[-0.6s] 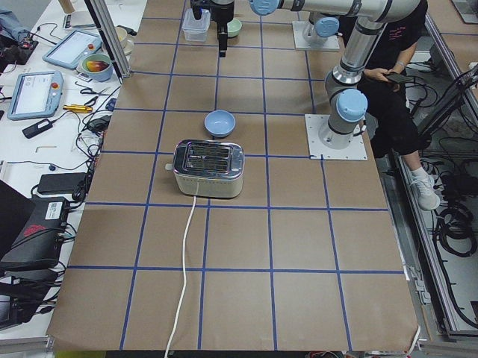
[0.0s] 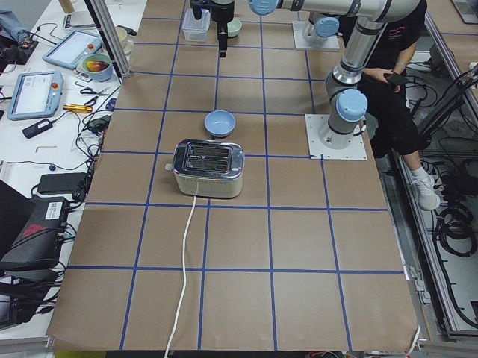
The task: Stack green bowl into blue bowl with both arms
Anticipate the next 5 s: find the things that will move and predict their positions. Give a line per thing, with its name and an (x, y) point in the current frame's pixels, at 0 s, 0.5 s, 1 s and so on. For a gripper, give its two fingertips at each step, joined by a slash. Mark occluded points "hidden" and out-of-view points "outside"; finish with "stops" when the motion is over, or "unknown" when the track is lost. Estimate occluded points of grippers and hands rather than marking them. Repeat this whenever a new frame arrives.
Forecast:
blue bowl: (220, 123) (220, 123) (220, 123) (218, 119) (216, 110) (213, 98) (217, 82) (221, 73) stops
left gripper: (223, 57)/(223, 53) (221, 80)/(221, 75) (220, 102)/(220, 97) (218, 112)/(218, 108) (216, 103)/(216, 99) (214, 91)/(214, 88) (217, 76)/(217, 73) (221, 67)/(221, 64) (217, 66)/(217, 63) (214, 65)/(214, 61) (211, 64)/(211, 59)

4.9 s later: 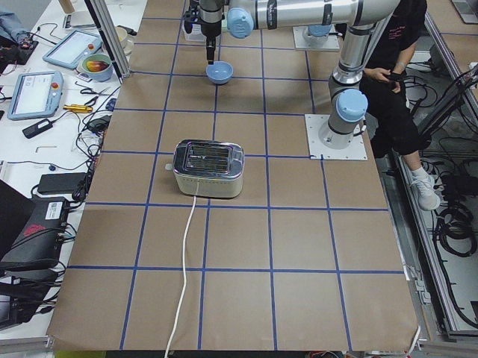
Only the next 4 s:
green bowl: hidden hidden (223, 56) (222, 59) (221, 62) (220, 67) stops
left gripper: (211, 64)/(211, 60) (215, 62)/(215, 57) (220, 60)/(220, 55) stops
right gripper: (226, 25)/(226, 22) (224, 37)/(224, 35) (223, 50)/(223, 47) (222, 52)/(222, 50) (221, 55)/(221, 53) (219, 54)/(219, 50) (214, 41)/(214, 37) outside outside

